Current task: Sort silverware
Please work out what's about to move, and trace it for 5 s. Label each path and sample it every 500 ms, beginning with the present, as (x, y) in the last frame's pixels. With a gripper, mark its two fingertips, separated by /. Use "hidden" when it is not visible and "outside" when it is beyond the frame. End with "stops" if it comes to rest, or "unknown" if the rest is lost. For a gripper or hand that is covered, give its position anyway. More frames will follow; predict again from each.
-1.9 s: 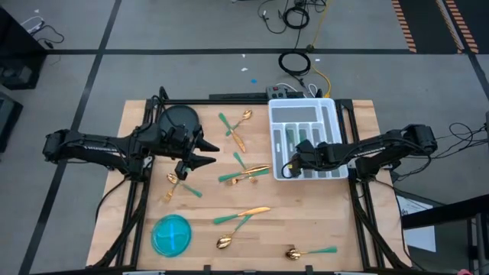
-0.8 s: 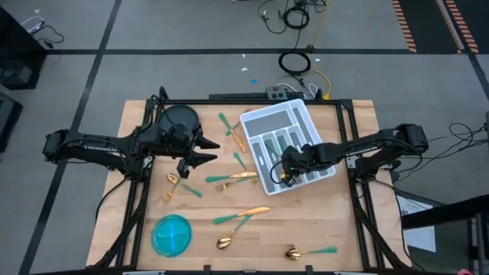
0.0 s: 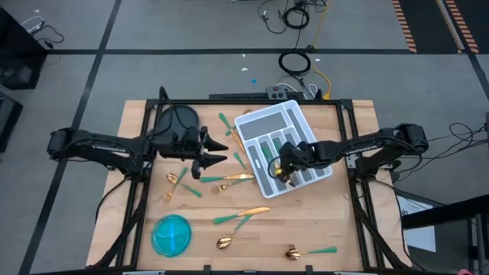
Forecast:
white cutlery tray: (283, 147) (283, 147) (283, 147) (283, 147) (284, 147) (291, 145) (295, 144) stops
gold fork with green handle: (284, 160) (284, 160) (284, 160) (284, 160) (285, 159) (290, 155) stops
robot's left gripper: (229, 149)/(228, 158) (230, 146)/(229, 156) (229, 142)/(230, 150) (229, 137)/(230, 145) (228, 133)/(229, 141) (228, 132)/(229, 139) (228, 132)/(229, 140) (227, 130)/(229, 138) (227, 130)/(229, 137) (227, 128)/(229, 135) (226, 125)/(228, 132)
robot's right gripper: (280, 164)/(282, 162) (280, 149)/(282, 147) (290, 114)/(290, 114) (292, 115)/(292, 115) (305, 114)/(305, 114) (318, 114)/(318, 114) (330, 111)/(330, 111) (311, 116)/(311, 116) (301, 119)/(301, 119) (309, 117)/(309, 117) (305, 121)/(305, 121)

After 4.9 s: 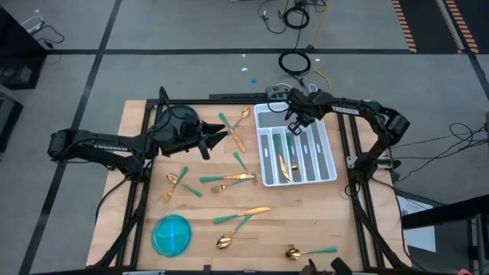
robot's left gripper: (226, 125)/(228, 132) (226, 126)/(228, 132) (226, 125)/(228, 131) (225, 113)/(230, 117) (237, 116)/(243, 121) (236, 112)/(243, 116) (233, 117)/(240, 121) (240, 120)/(245, 122) (242, 121)/(242, 121) (242, 116)/(242, 116) (244, 112)/(245, 113)
robot's right gripper: (304, 121)/(304, 121) (313, 120)/(313, 120) (307, 116)/(307, 116) (315, 119)/(315, 119) (318, 136)/(320, 132) (316, 143)/(319, 139) (315, 146)/(318, 141) stops

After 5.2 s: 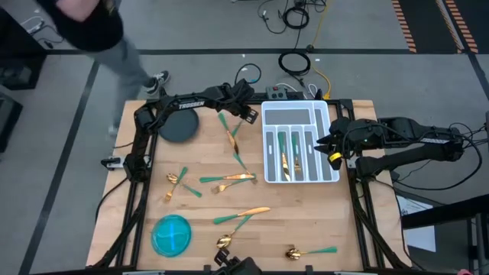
robot's left gripper: (244, 110)/(248, 112) (240, 117)/(245, 120) (241, 121)/(246, 124) (241, 114)/(247, 117) (240, 117)/(244, 119) (242, 108)/(246, 110) (240, 110)/(245, 114) (238, 116)/(243, 119) (242, 120)/(243, 121) (242, 120)/(242, 120) (245, 116)/(245, 116)

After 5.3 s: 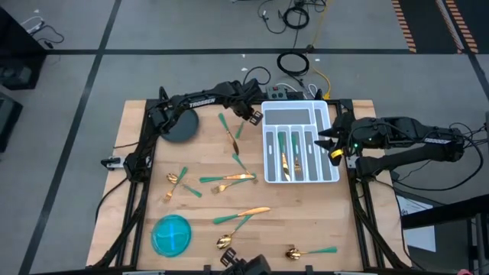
robot's left gripper: (247, 114)/(249, 115) (241, 118)/(246, 121) (241, 121)/(243, 122) (242, 125)/(242, 125) (243, 126)/(243, 126) (242, 120)/(242, 120) (220, 83)/(221, 84) (206, 82)/(207, 84) (205, 81)/(206, 83) (204, 79)/(205, 81) (209, 80)/(211, 82)
robot's right gripper: (314, 142)/(318, 134) (313, 143)/(318, 133) (313, 143)/(318, 133) (312, 143)/(317, 133) (311, 143)/(316, 133) (300, 125)/(308, 116) (268, 108)/(275, 100) (255, 107)/(258, 98) (255, 114)/(258, 105) (256, 115)/(259, 107) (257, 116)/(259, 111)

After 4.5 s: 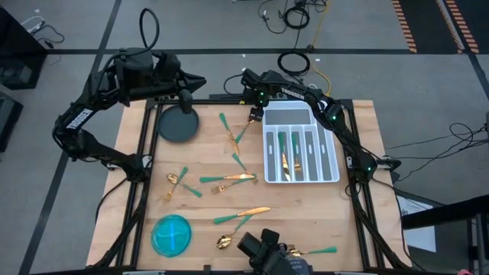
robot's left gripper: (204, 79)/(205, 81) (209, 80)/(211, 82) (212, 74)/(214, 76) (237, 89)/(237, 89) (246, 101)/(246, 101) (249, 106)/(249, 106) (251, 112)/(251, 112) (245, 98)/(245, 98) (248, 106)/(248, 106) (250, 114)/(250, 114) (250, 126)/(250, 126)
robot's right gripper: (256, 115)/(259, 107) (257, 116)/(259, 111) (267, 109)/(267, 109) (311, 76)/(311, 76) (320, 87)/(320, 87) (316, 95)/(316, 95) (313, 102)/(313, 102) (311, 109)/(311, 109) (307, 107)/(307, 107) (305, 110)/(305, 110) (304, 112)/(304, 112)

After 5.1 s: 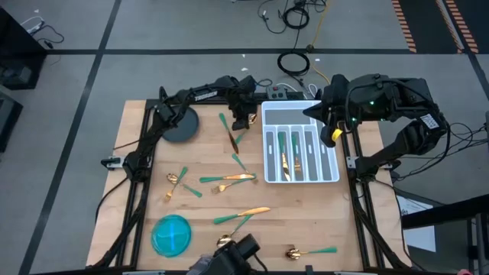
robot's left gripper: (248, 127)/(248, 127) (254, 102)/(254, 102) (253, 118)/(253, 118) (259, 102)/(259, 102) (252, 115)/(252, 115) (255, 121)/(255, 121) (258, 112)/(258, 112) (253, 124)/(253, 124) (240, 117)/(240, 117) (198, 83)/(198, 83) (132, 72)/(132, 73)
robot's right gripper: (304, 112)/(304, 112) (304, 113)/(304, 113) (304, 112)/(304, 112) (303, 113)/(303, 113) (304, 113)/(304, 113) (304, 113)/(304, 113) (305, 114)/(305, 114) (305, 114)/(305, 114) (293, 105)/(293, 104) (256, 118)/(255, 108) (249, 135)/(245, 127)

